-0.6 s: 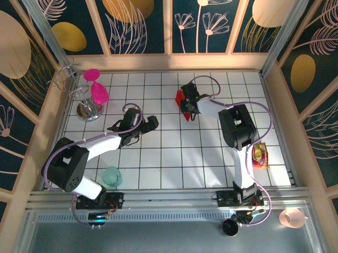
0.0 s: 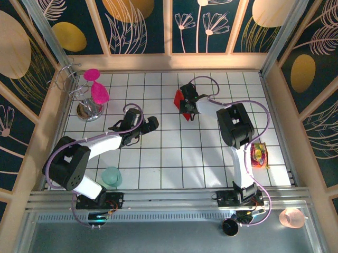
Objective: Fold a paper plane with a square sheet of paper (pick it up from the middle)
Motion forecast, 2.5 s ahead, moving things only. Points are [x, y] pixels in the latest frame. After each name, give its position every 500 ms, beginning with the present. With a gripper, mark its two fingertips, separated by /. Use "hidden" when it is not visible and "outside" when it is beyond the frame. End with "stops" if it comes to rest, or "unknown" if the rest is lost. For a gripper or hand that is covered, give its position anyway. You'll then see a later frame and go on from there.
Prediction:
robot's left gripper: [140, 128]/[154, 122] [138, 122]/[153, 116] [109, 110]/[127, 103] [85, 122]/[104, 114] [86, 121]/[105, 115] [89, 117]/[108, 114]
robot's right gripper: [183, 108]/[190, 108] [183, 106]/[191, 106] [211, 85]/[227, 90] [241, 110]/[259, 119] [240, 114]/[258, 121] [233, 115]/[250, 118]

